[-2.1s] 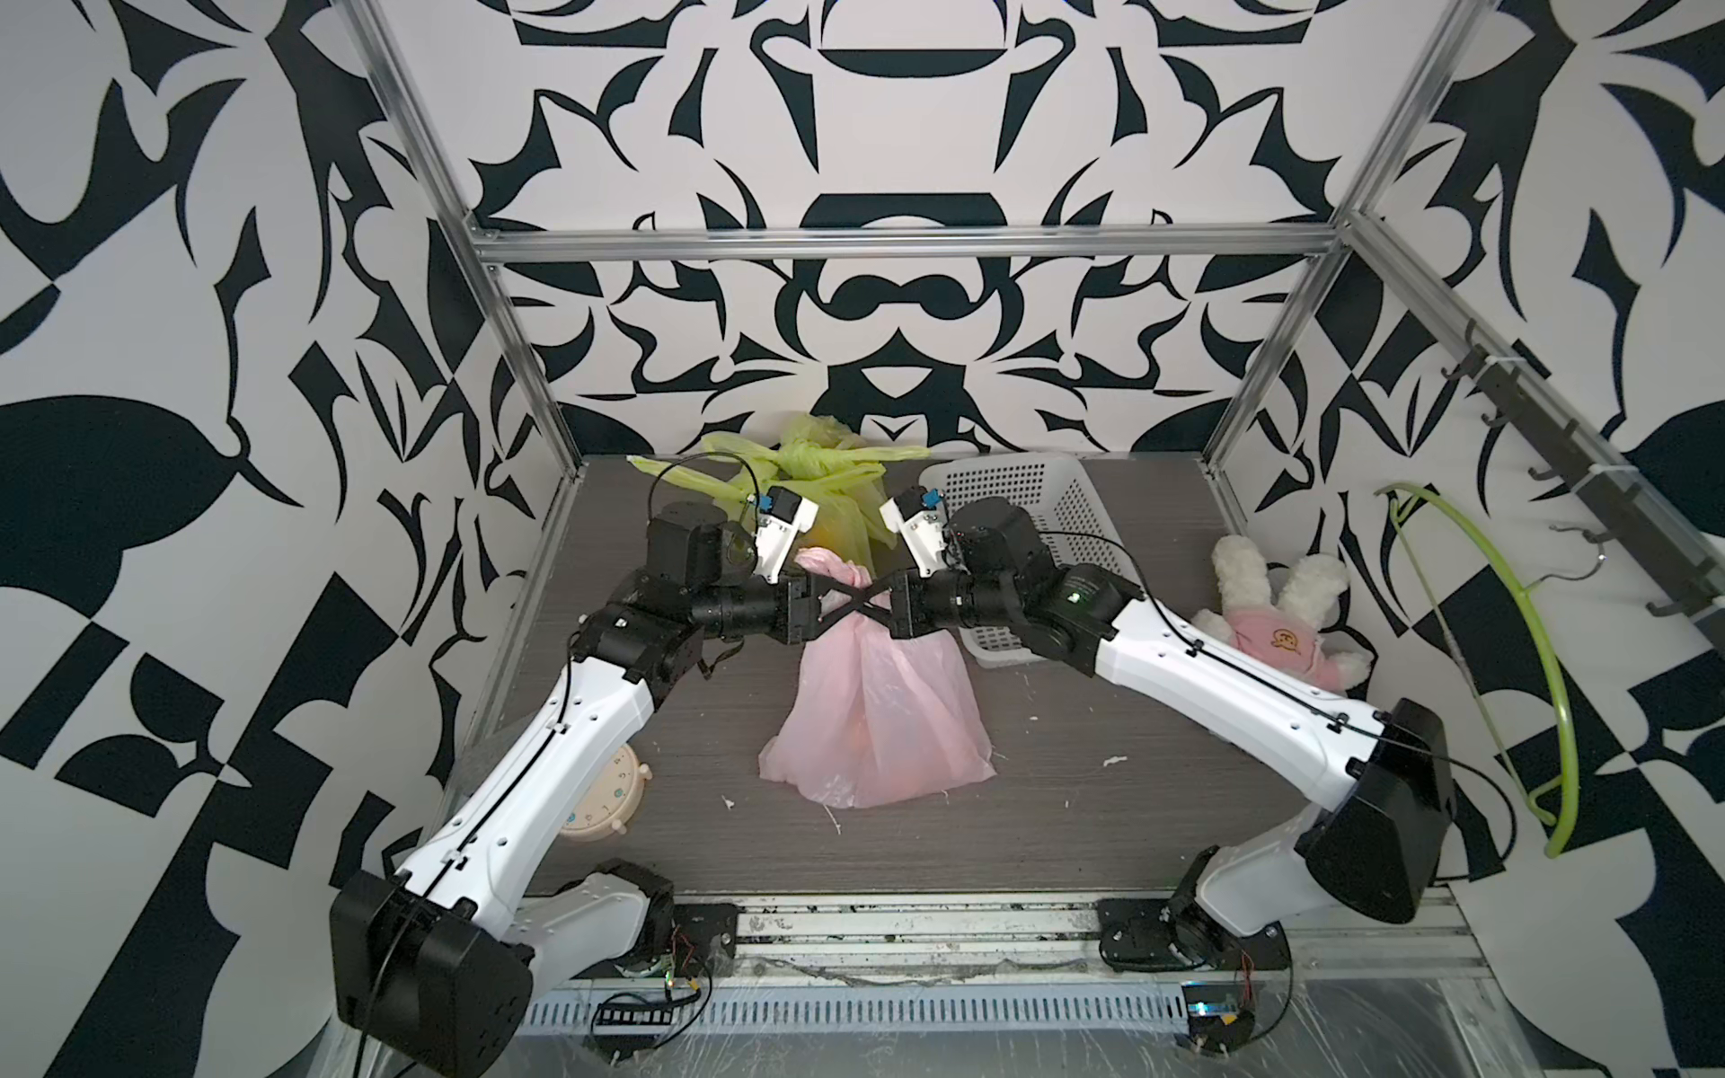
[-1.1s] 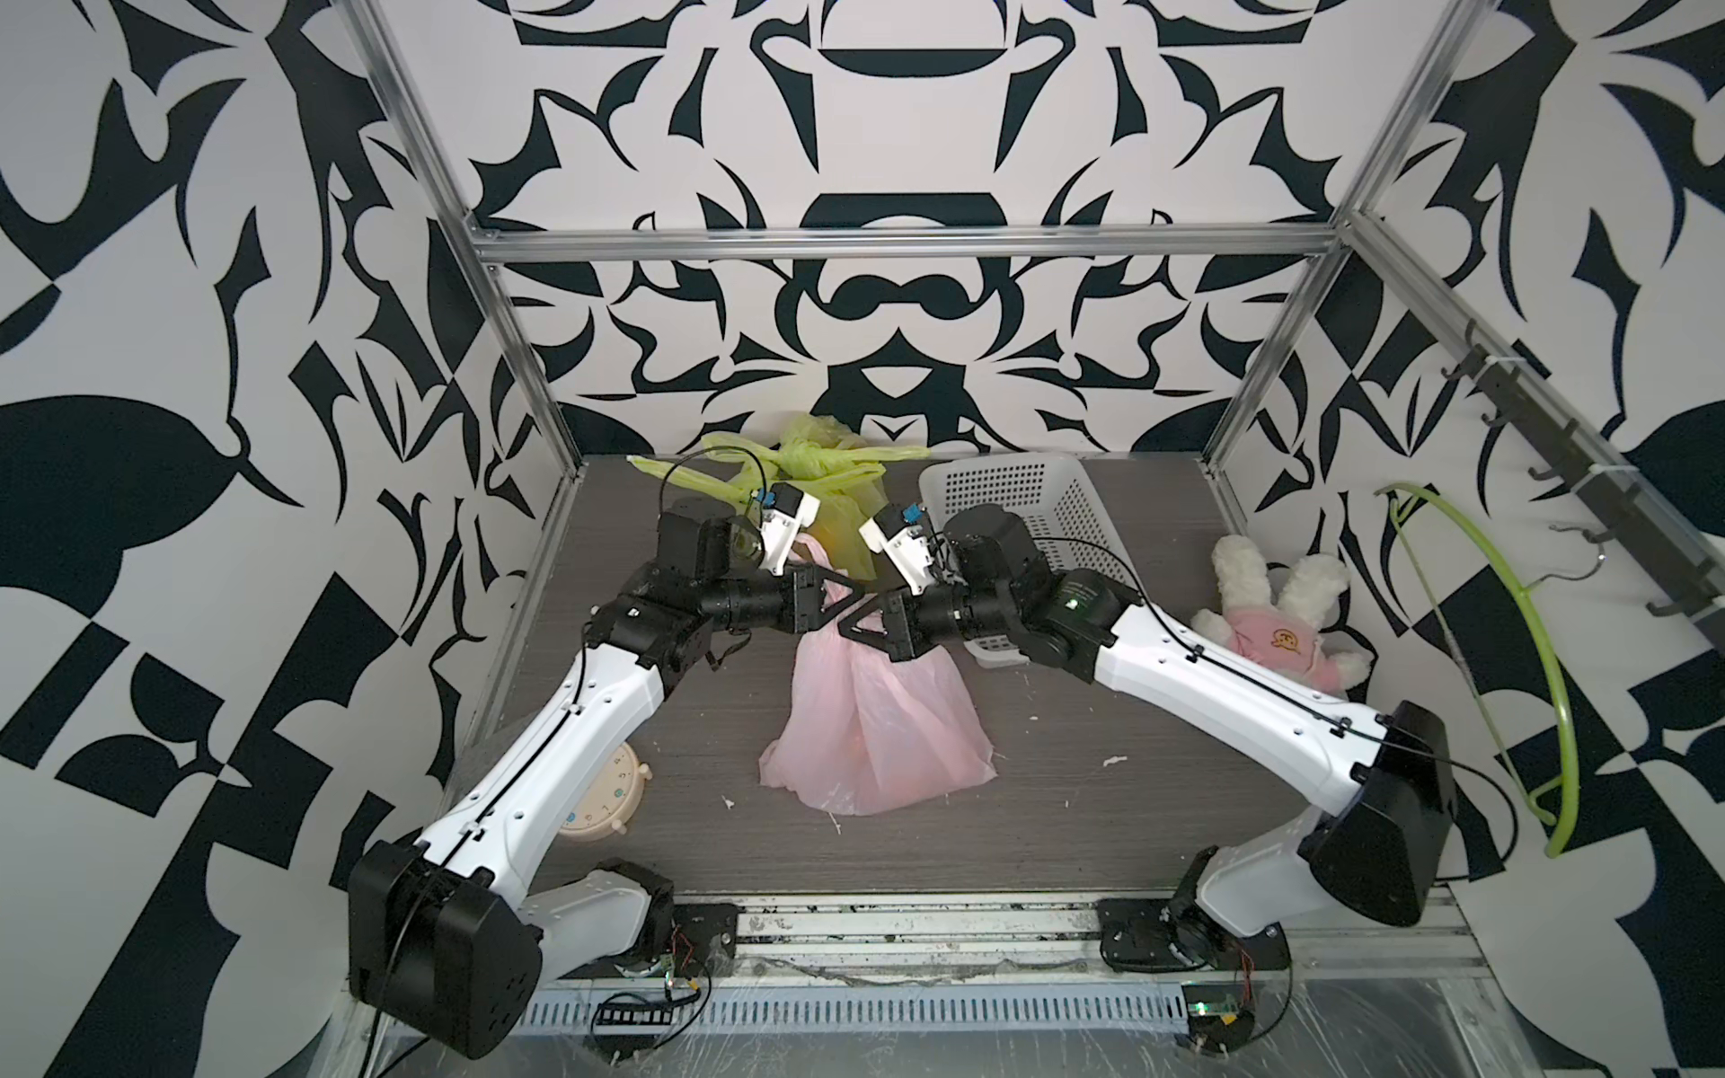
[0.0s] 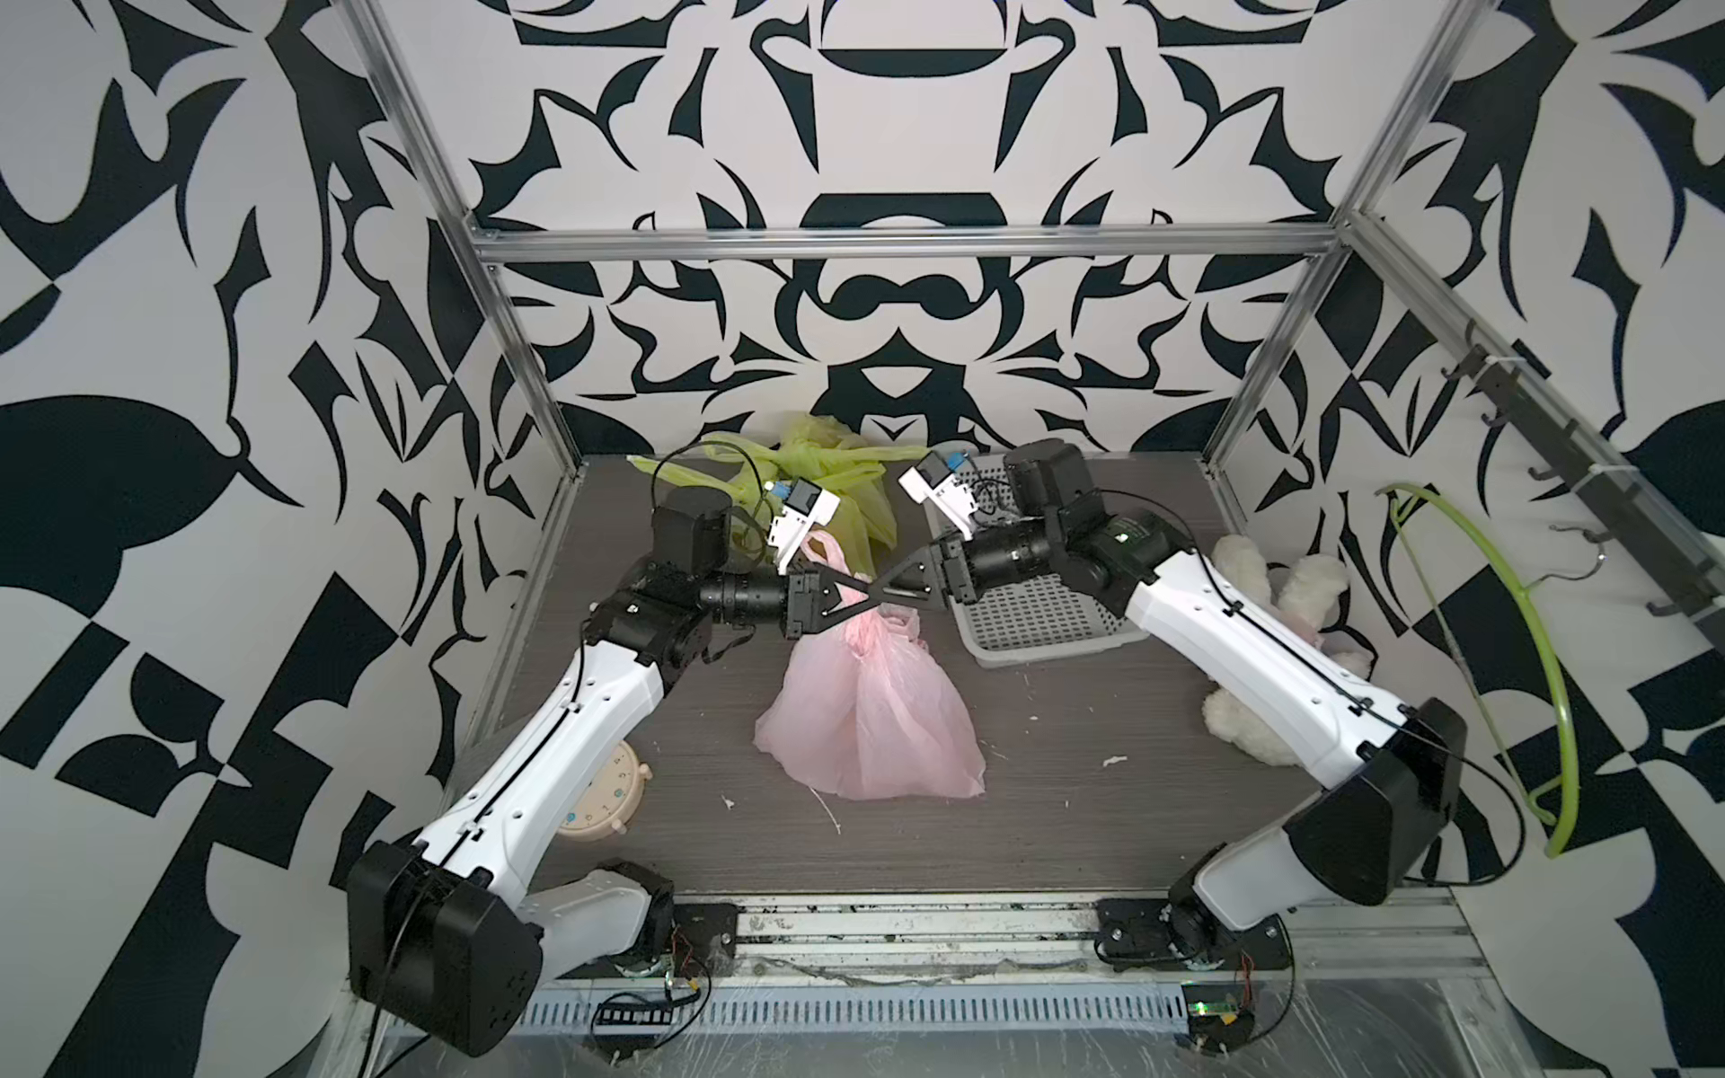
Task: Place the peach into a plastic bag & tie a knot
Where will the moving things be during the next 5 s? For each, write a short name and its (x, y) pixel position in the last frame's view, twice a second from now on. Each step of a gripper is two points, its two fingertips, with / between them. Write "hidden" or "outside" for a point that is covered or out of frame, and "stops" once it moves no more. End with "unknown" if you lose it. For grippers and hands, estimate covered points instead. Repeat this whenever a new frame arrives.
pink plastic bag: (868, 695) (868, 695) (880, 690) (888, 660) (870, 671) (857, 666) (857, 672) (859, 660) (862, 638) (862, 622) (867, 611)
right gripper: (871, 585)/(873, 593) (855, 625)/(858, 633) (864, 620)/(864, 628) (877, 591)/(879, 599) (882, 596)/(882, 604) (887, 595)/(890, 603) (893, 583)/(894, 591) (891, 563)/(891, 573) (885, 536)/(885, 549) stops

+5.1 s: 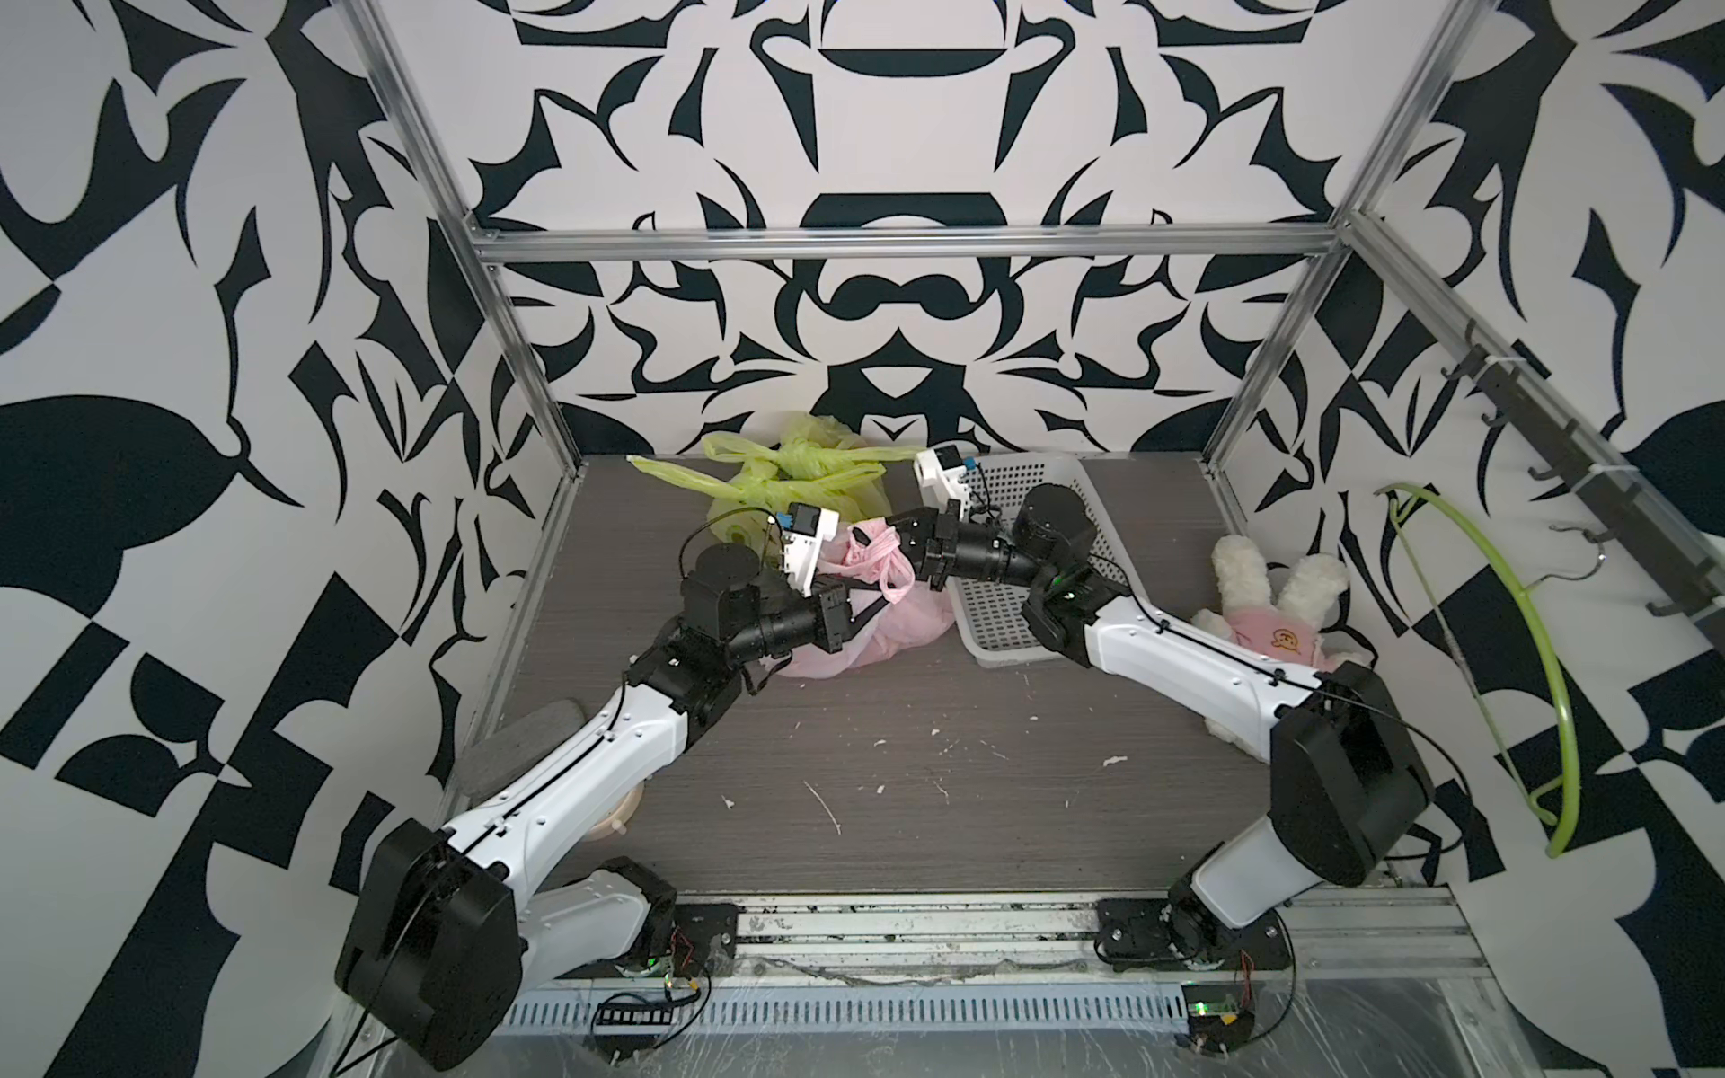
pink plastic bag: (868, 609) (862, 625) (836, 652) (843, 662) (850, 672) (857, 682) (860, 664) stops
left gripper: (884, 596)/(887, 604) (879, 633)/(879, 641) (836, 625)/(836, 636) (842, 625)/(843, 638) (848, 625)/(850, 640) (854, 625)/(857, 641) (839, 626)/(841, 639) (817, 624)/(820, 635) (822, 606)/(825, 617) (837, 597)/(840, 608) (836, 596)/(838, 606)
right gripper: (881, 526)/(881, 539) (873, 526)/(873, 539) (871, 523)/(871, 536) (871, 541)/(871, 554) (872, 559)/(872, 572) (873, 577)/(873, 590) (861, 575)/(861, 589) stops

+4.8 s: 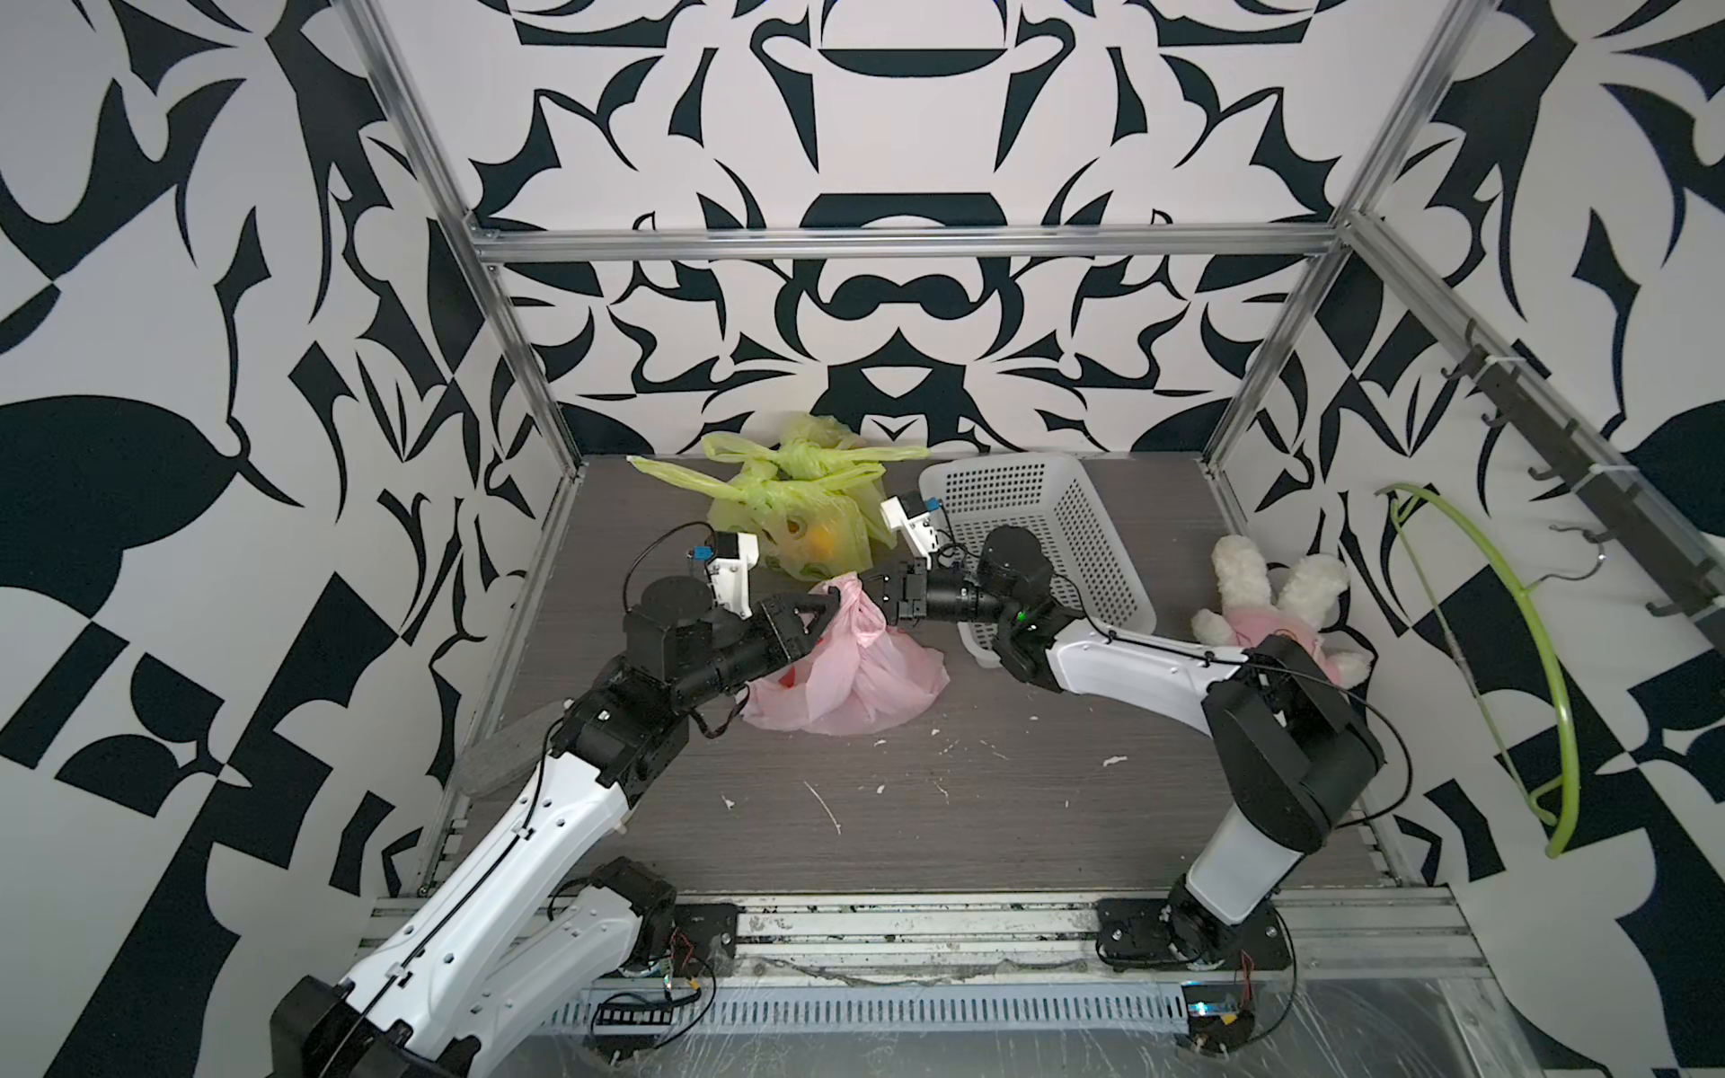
left gripper: (836, 596)/(838, 606) (836, 596)/(838, 606) (834, 596)/(836, 605) (823, 597)/(826, 605) (816, 598)/(818, 606) (814, 598)/(817, 606) (776, 564)/(779, 573) (738, 530)/(741, 540) (719, 540)/(724, 553) (704, 561)/(713, 578) (685, 589)/(696, 608)
right gripper: (857, 579)/(857, 593) (859, 586)/(859, 597) (860, 584)/(860, 596) (869, 598)/(869, 609) (855, 629)/(855, 637) (819, 663)/(819, 671) (863, 659)/(863, 667) (908, 656)/(908, 664) (984, 617)/(981, 631) (1068, 570)/(1062, 590) (1120, 558)/(1111, 581)

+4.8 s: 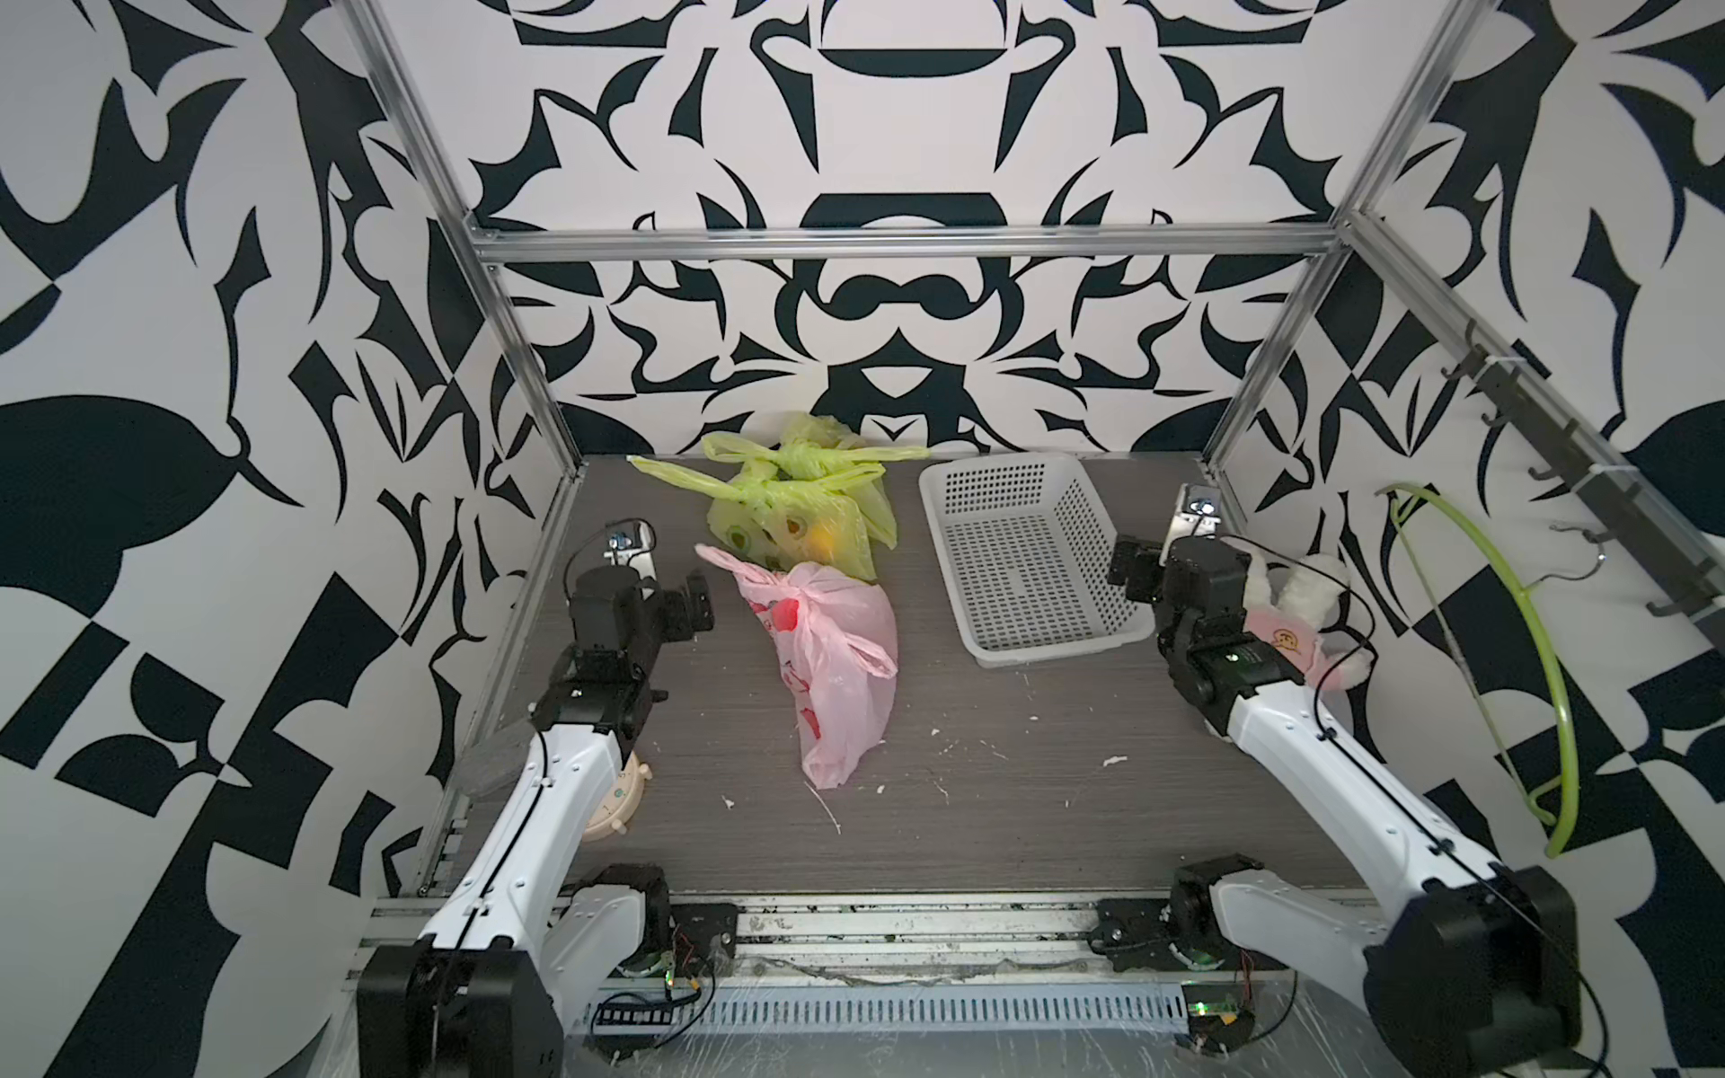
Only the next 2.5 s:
white plastic basket: (1032, 555) (1032, 555) (1032, 555) (1021, 553) (1003, 549) (992, 547)
left gripper: (695, 574)/(706, 593) (668, 611)/(681, 629) stops
right gripper: (1118, 542)/(1111, 566) (1122, 582)/(1112, 604) (1158, 574)/(1147, 596) (1157, 577)/(1148, 599) (1118, 609)/(1111, 632) (1094, 628)/(1089, 652)

